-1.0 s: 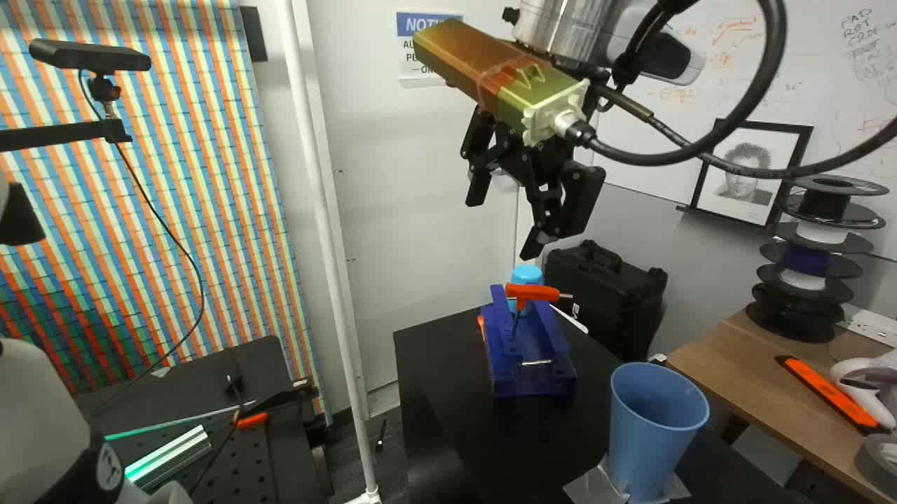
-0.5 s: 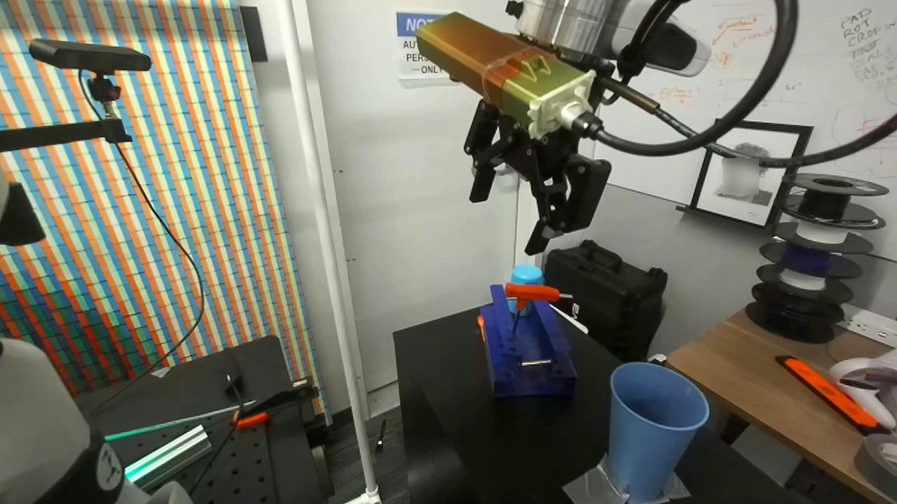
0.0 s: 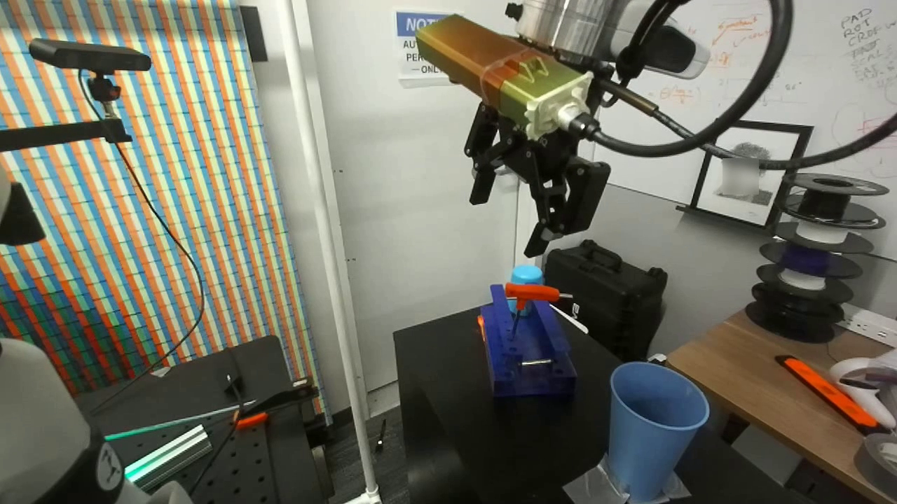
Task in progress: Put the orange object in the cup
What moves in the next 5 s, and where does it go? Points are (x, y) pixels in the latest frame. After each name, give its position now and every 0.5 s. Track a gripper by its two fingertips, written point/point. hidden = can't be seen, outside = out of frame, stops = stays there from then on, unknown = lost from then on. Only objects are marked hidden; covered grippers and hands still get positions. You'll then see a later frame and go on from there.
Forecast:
orange T-handle hex key: (526, 305) (526, 305) (526, 305) (525, 305) (520, 304) (519, 296) (509, 258) (571, 220) (645, 262) (662, 327) (678, 373)
gripper: (533, 257)/(480, 209) (557, 258)/(514, 223) (554, 285)/(522, 253) (533, 318)/(509, 288) (518, 323)/(509, 313) (520, 312)/(514, 308) (511, 264)/(505, 261) (578, 214)/(569, 214) (660, 265)/(648, 263) (679, 332)/(667, 327) (681, 349)/(635, 330)

